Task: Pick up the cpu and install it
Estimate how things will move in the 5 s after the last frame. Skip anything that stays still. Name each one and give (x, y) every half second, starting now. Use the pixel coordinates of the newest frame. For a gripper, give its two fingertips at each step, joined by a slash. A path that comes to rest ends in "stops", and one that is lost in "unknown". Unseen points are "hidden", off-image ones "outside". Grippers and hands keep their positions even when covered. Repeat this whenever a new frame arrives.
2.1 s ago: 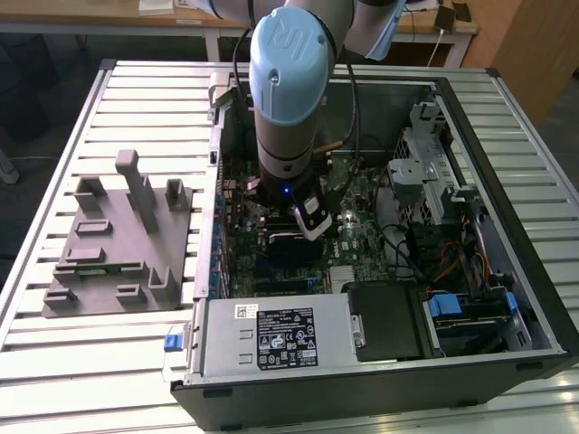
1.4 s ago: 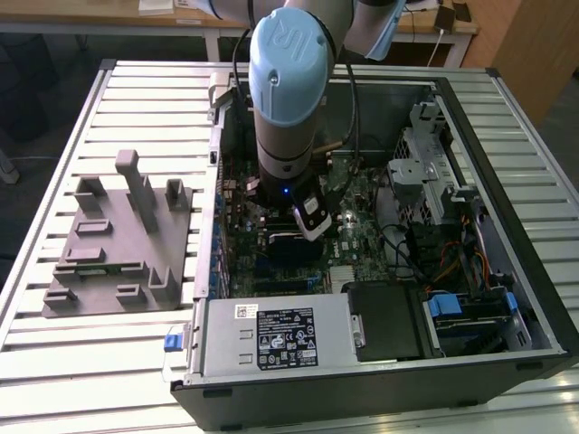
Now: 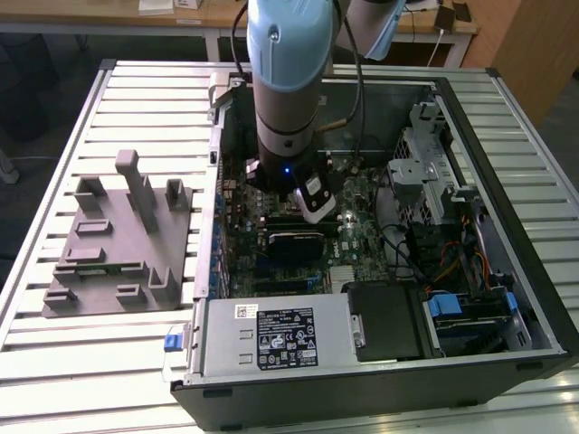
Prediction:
robot gripper: (281, 202)/(285, 202) (281, 197)/(285, 197) (282, 195)/(285, 195) (282, 194)/(286, 194) (286, 195)/(290, 195) (291, 196)/(295, 196) (295, 196)/(299, 196) (296, 192)/(300, 192) (298, 189)/(302, 189) (300, 187)/(304, 187) (304, 185)/(308, 185)

